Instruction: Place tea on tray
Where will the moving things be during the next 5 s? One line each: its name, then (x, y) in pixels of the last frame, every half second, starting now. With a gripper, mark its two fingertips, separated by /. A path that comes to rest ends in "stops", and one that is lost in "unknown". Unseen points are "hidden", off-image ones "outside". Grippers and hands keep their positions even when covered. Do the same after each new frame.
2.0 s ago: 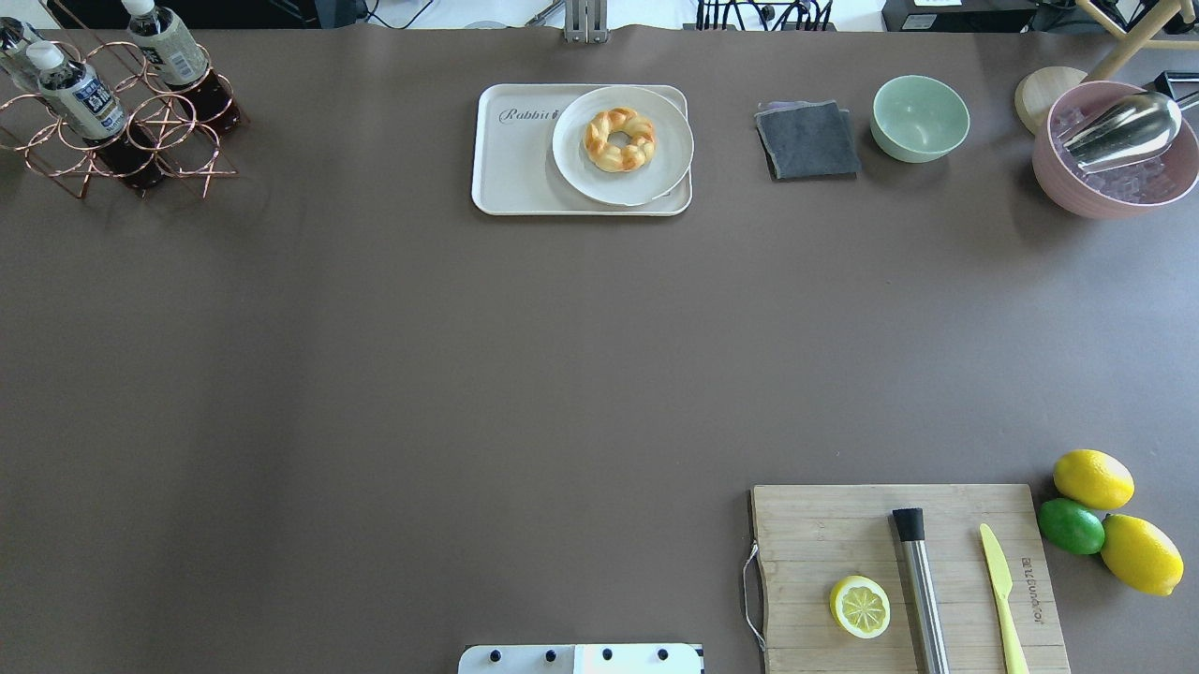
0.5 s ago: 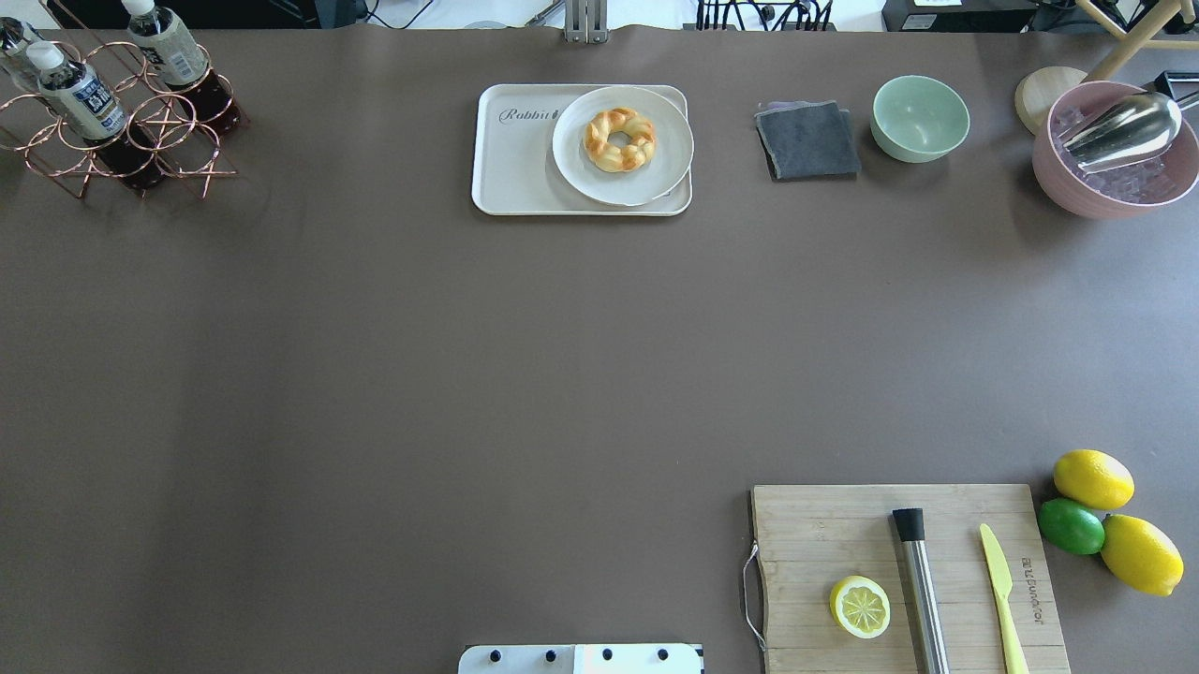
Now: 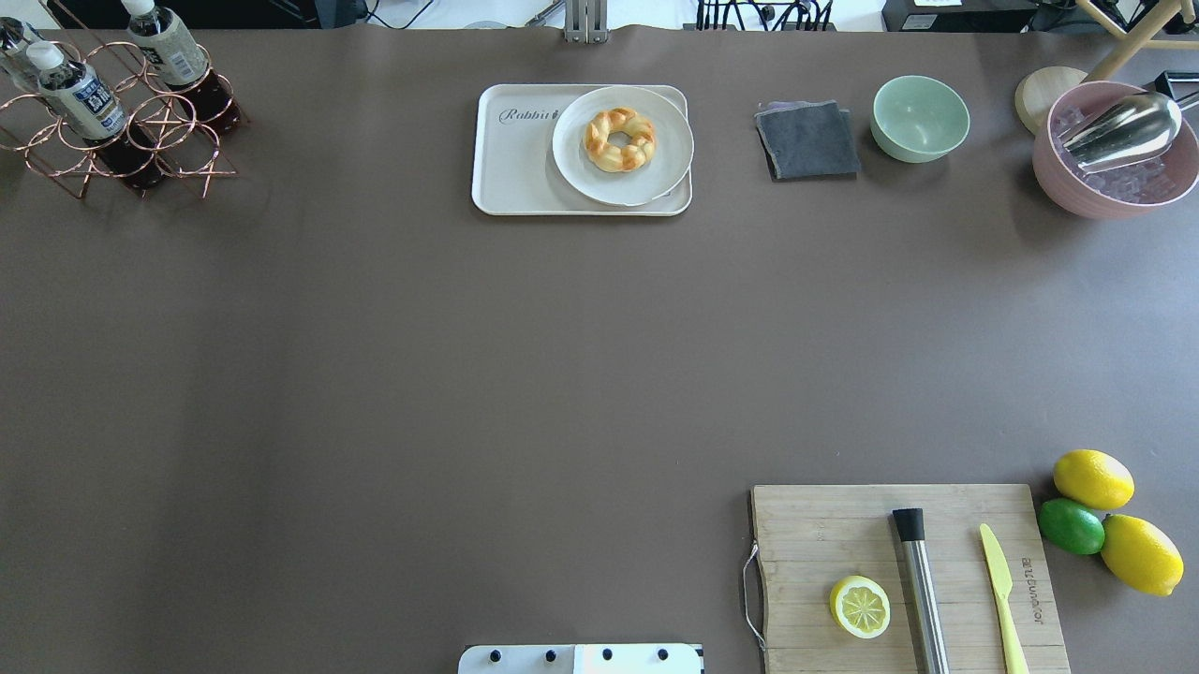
robot's left gripper: outside outside outside outside/(15, 175) outside/(48, 127) outside/(43, 91) outside/(46, 80) (6, 75)/(73, 83) (26, 82)/(70, 87) (24, 89)/(64, 93) (26, 88)/(60, 92)

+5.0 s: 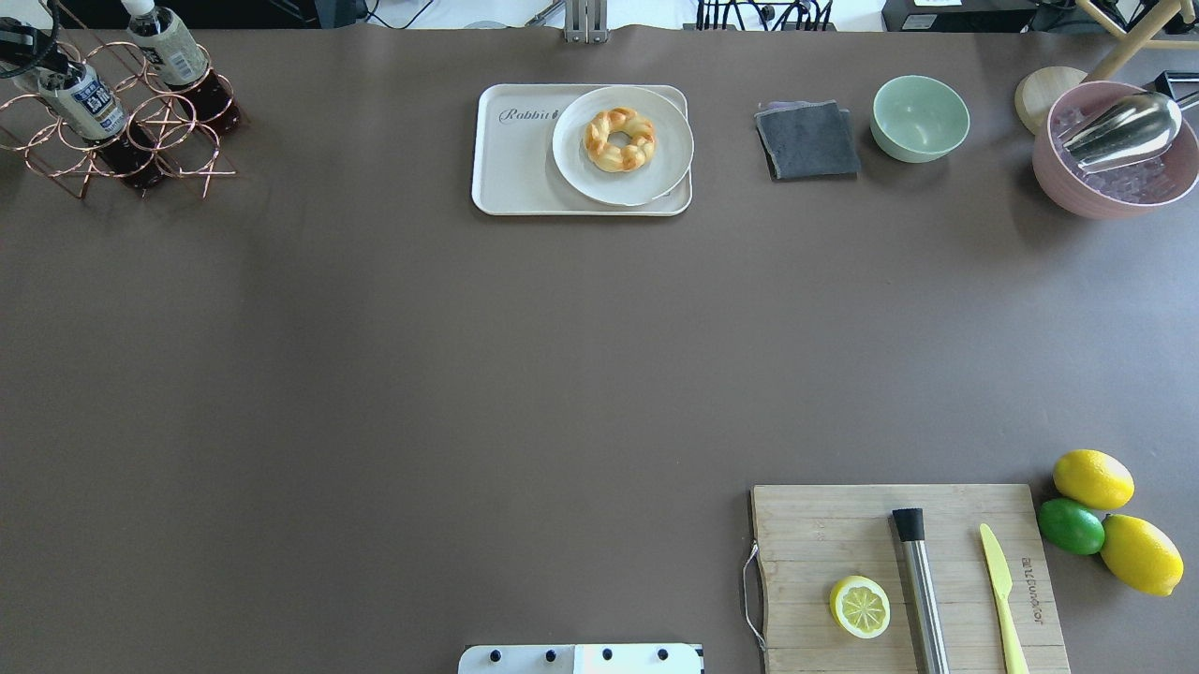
dark tea bottle with white cap: (97, 120) (97, 120) (97, 117) (93, 104) (86, 90) (73, 75) (55, 75) (36, 84) (65, 102) (109, 123) (220, 158)
robot's left gripper: (26, 88)/(60, 92) (24, 86)/(58, 90) (30, 80)/(57, 84) (26, 64)/(52, 67) (16, 45)/(43, 48) outside/(22, 28) outside outside outside outside/(5, 61) (116, 107)/(151, 102)

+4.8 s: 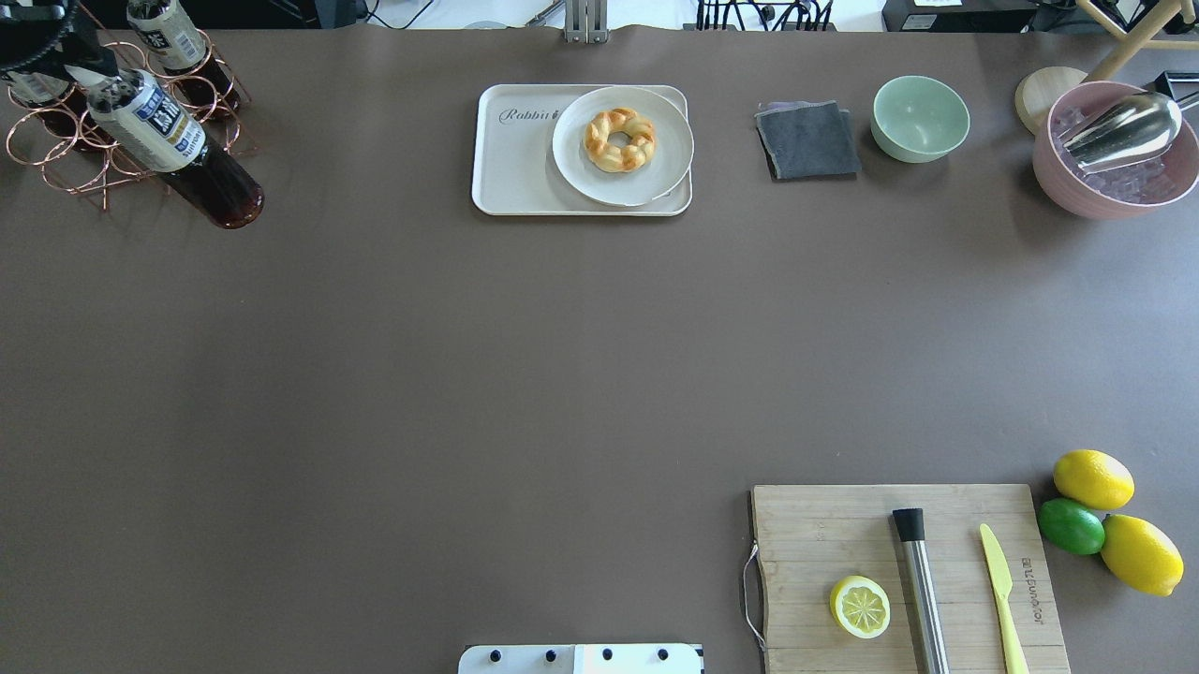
dark tea bottle with white cap: (170, 144) (313, 184) (452, 221) (528, 234) hidden hidden hidden hidden hidden hidden hidden
robot's left gripper: (67, 97)/(100, 92) (225, 149)/(261, 143) (389, 191)/(423, 184) (497, 219)/(531, 212) (534, 250)/(567, 245) (551, 258)/(582, 254) (561, 258)/(592, 255) (561, 262)/(592, 259) (567, 283)/(598, 281) stops

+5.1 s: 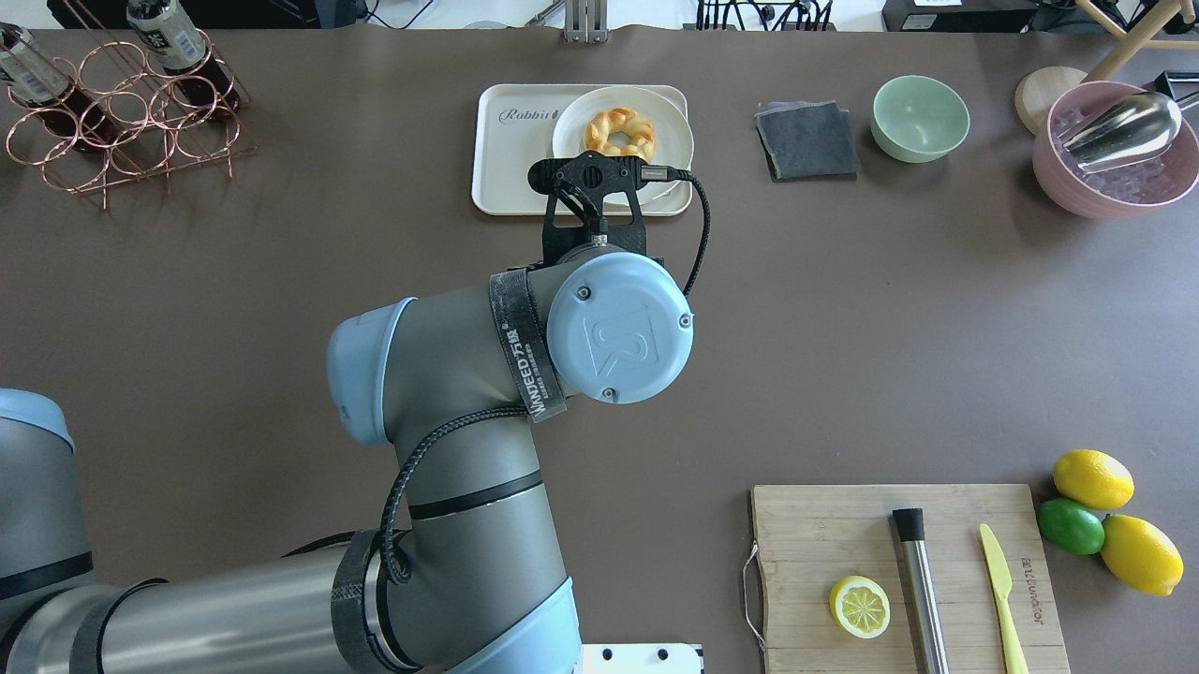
robot's left gripper: (562, 285)/(592, 283) (558, 286)/(597, 283) (541, 288)/(616, 282) (523, 262)/(609, 261) (426, 205)/(516, 209) (223, 142)/(322, 154) outside/(53, 124) outside outside outside outside
robot's right gripper: outside outside outside outside outside outside (1156, 149)/outside (954, 128)/(1030, 145) (754, 165)/(834, 189) (643, 210)/(730, 232) (561, 277)/(654, 292)

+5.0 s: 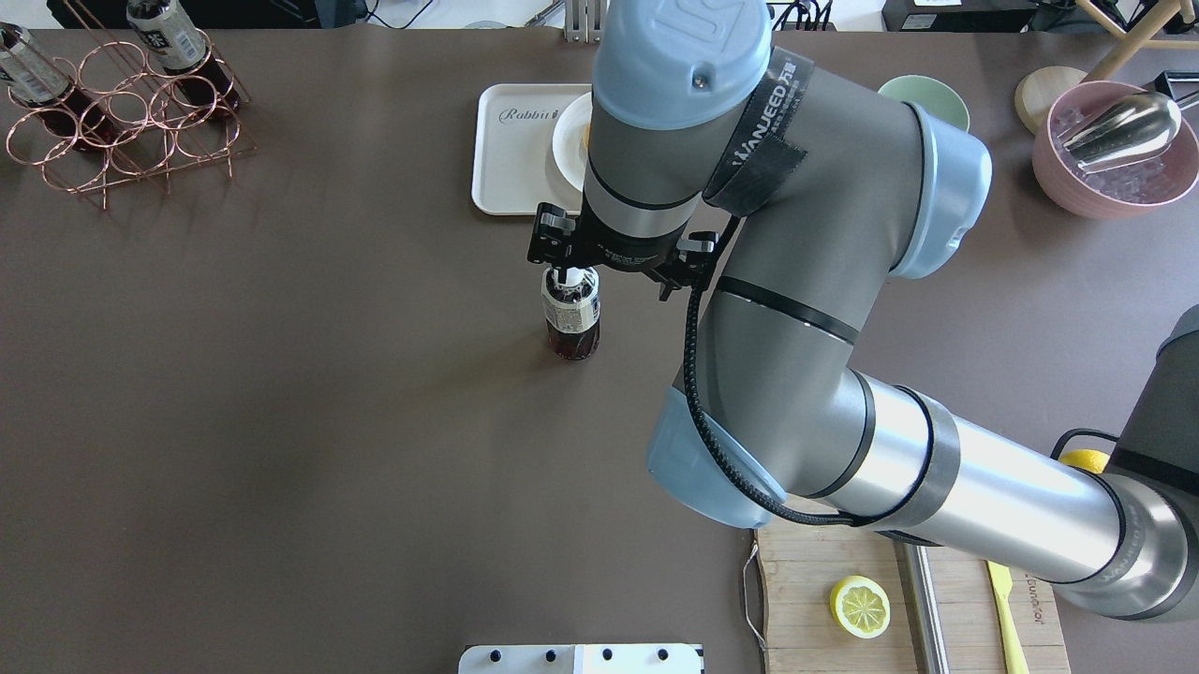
robot's right gripper: (564, 275)/(656, 290) (517, 253)/(608, 266) (512, 224)/(601, 231) (510, 236)/(599, 238) (517, 255)/(606, 255) (519, 266)/(605, 266) (527, 269)/(603, 270) (535, 267)/(591, 268) (540, 264)/(589, 265) (545, 263)/(588, 264) (548, 257)/(578, 258)

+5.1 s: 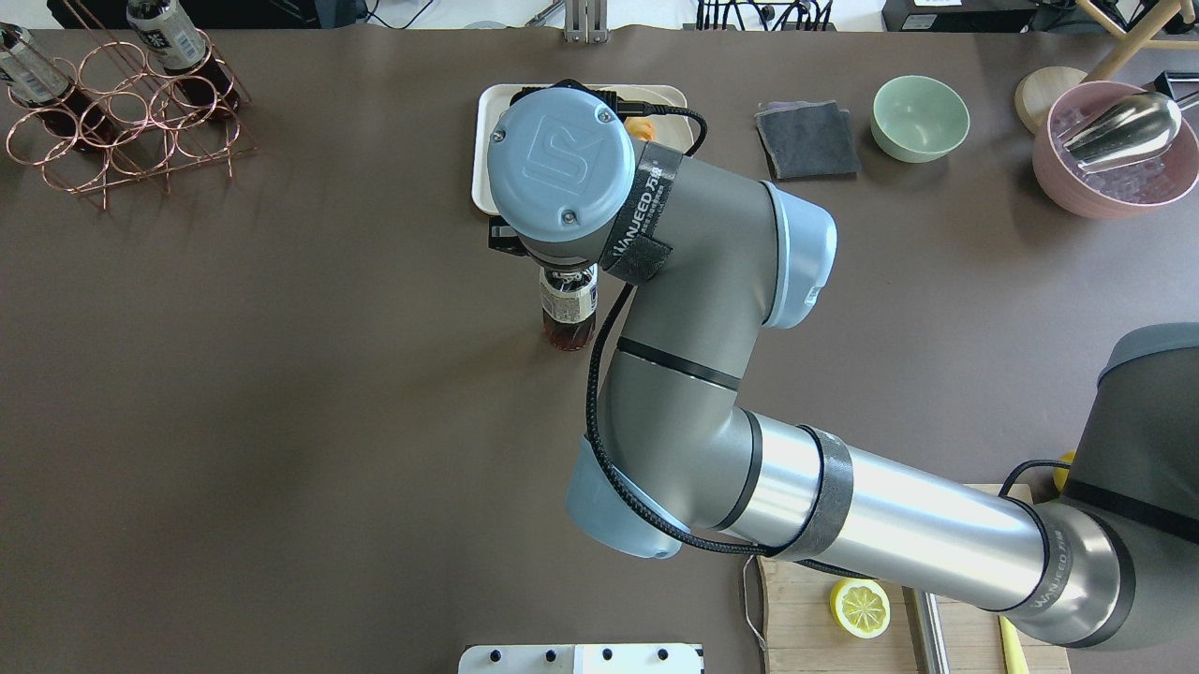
dark tea bottle with white cap: (568, 294) (561, 226) hidden hidden hidden hidden hidden hidden (517, 101) stops
robot's right gripper: (548, 252)/(578, 253) (546, 184)/(576, 186) (503, 92)/(532, 93) (485, 49)/(512, 50) (490, 47)/(516, 48) (489, 50)/(516, 51) (470, 46)/(534, 49) (433, 22)/(516, 27) (468, 43)/(560, 48) (676, 117)/(767, 103) (938, 163)/(1025, 134)

